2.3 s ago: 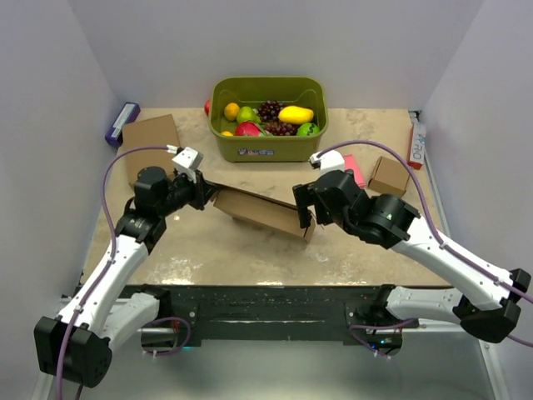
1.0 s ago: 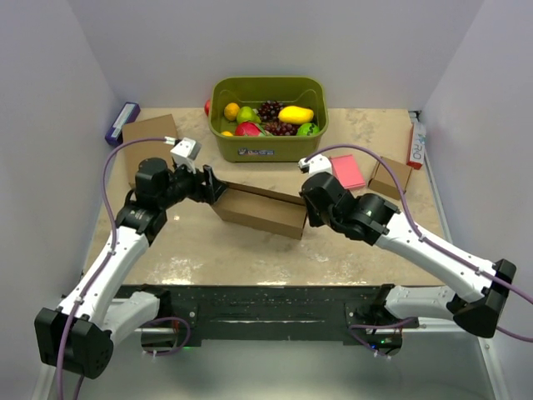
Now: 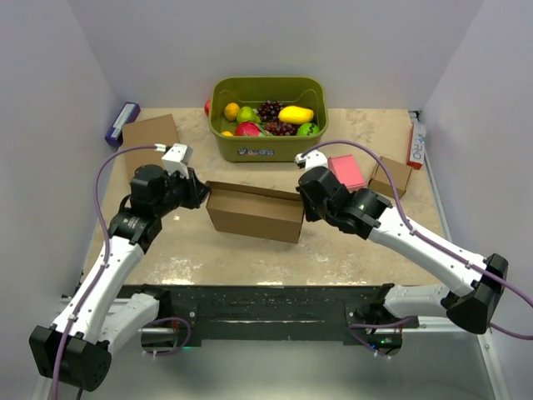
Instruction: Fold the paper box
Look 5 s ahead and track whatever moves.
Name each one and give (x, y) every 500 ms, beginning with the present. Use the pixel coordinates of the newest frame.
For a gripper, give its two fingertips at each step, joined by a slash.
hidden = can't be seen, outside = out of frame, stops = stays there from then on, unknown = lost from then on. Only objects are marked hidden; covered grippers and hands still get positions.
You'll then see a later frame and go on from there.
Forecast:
robot's left gripper: (207, 187)/(209, 187) (209, 185)/(210, 186) (212, 180)/(213, 180) (211, 181)/(213, 181) (206, 190)/(215, 191) (198, 196)/(211, 197) (199, 198)/(206, 198) (207, 199)/(208, 199) (207, 195)/(208, 195) stops
robot's right gripper: (307, 205)/(308, 204) (306, 203)/(307, 203) (308, 201)/(309, 201) (308, 200)/(308, 200) (307, 200)/(307, 200) (306, 200)/(306, 199) (306, 200)/(306, 200) (306, 200)/(307, 200) (302, 208)/(327, 200) (283, 196)/(297, 190) (245, 204)/(252, 200)

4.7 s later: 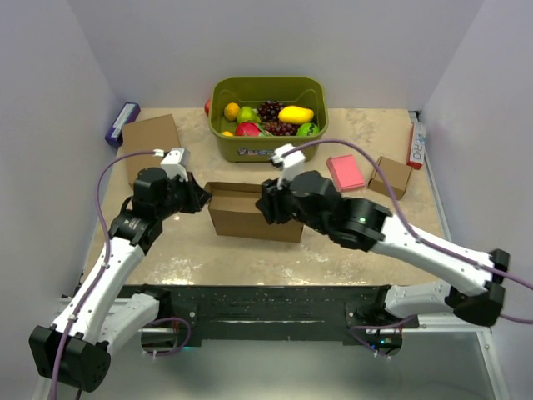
brown paper box: (257, 211) (257, 209) (258, 206) (259, 205) (259, 205) (259, 204) (261, 204) stops
robot's left gripper: (209, 194)/(210, 194) (210, 193)/(211, 193) (211, 193)/(212, 193) (212, 192)/(213, 192) (211, 193)/(212, 193) (212, 192)/(213, 192) (215, 188)/(216, 188) (217, 186)/(217, 186) (215, 187)/(222, 187) (206, 189)/(220, 191) (210, 185)/(216, 186)
robot's right gripper: (258, 201)/(269, 195) (245, 204)/(252, 200) (251, 203)/(257, 200) (251, 202)/(256, 199) (250, 202)/(256, 199) (251, 200)/(256, 198) stops

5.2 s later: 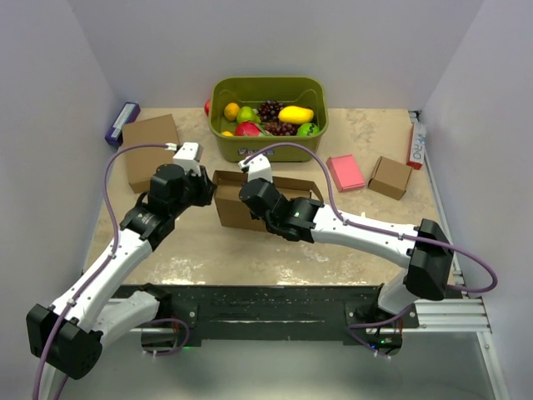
robot's right gripper: (253, 198)/(258, 196) (252, 198)/(257, 196) (252, 197)/(257, 196) (252, 197)/(257, 195) (247, 202)/(263, 196) (288, 198)/(314, 192) (316, 196)/(338, 193) (314, 195)/(334, 192) (314, 196)/(327, 193) (315, 194)/(316, 193) (314, 189)/(315, 189)

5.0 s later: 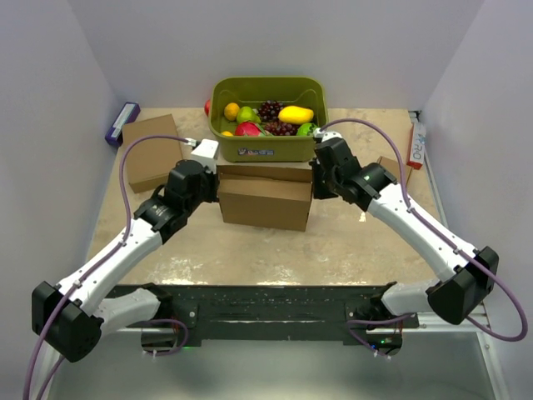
robot's left gripper: (218, 181)/(218, 181) (219, 182)/(219, 182) (219, 182)/(219, 182) (220, 182)/(220, 182) (220, 183)/(220, 183) (221, 186)/(225, 188) (215, 185)/(236, 193) (216, 170)/(239, 177) (212, 158)/(235, 161) (214, 183)/(232, 186) (216, 187)/(233, 189)
robot's right gripper: (315, 189)/(315, 189) (313, 188)/(313, 188) (311, 187)/(311, 187) (313, 186)/(313, 186) (313, 191)/(313, 191) (307, 194)/(318, 194) (301, 188)/(328, 187) (304, 170)/(332, 169) (299, 163)/(326, 163) (304, 172)/(325, 173) (306, 176)/(324, 177)

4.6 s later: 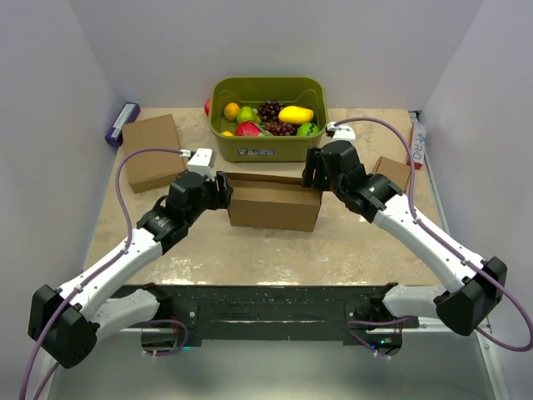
robot's left gripper: (214, 186)/(231, 188) (217, 184)/(235, 186) (219, 160)/(236, 161) (224, 168)/(234, 168) (224, 180)/(234, 180) (218, 180)/(237, 180) (216, 176)/(235, 176) (219, 186)/(235, 187) stops
robot's right gripper: (305, 173)/(325, 174) (306, 176)/(324, 178) (307, 176)/(324, 178) (307, 176)/(324, 178) (307, 181)/(324, 182) (305, 180)/(330, 180) (314, 179)/(337, 179) (318, 188)/(334, 188) (316, 191)/(331, 192) (316, 193)/(334, 194) (317, 199)/(336, 200)

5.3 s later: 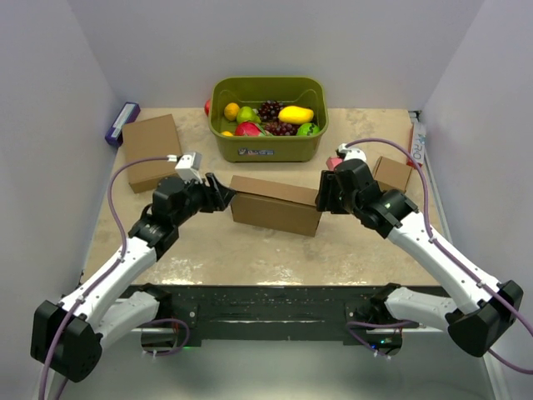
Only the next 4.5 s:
robot's left gripper: (220, 190)/(235, 191) (220, 202)/(232, 202) (221, 178)/(234, 179) (226, 176)/(236, 177) (227, 183)/(236, 183) (228, 186)/(232, 186) (226, 187)/(230, 187) (224, 185)/(229, 184) (223, 179)/(227, 178) (222, 178)/(226, 178)
robot's right gripper: (318, 200)/(335, 200) (319, 202)/(330, 202) (319, 203)/(324, 203) (319, 203)/(324, 203) (319, 203)/(324, 203) (318, 202)/(323, 203) (316, 202)/(321, 203) (315, 198)/(323, 199) (321, 196)/(339, 198) (314, 205)/(328, 207)

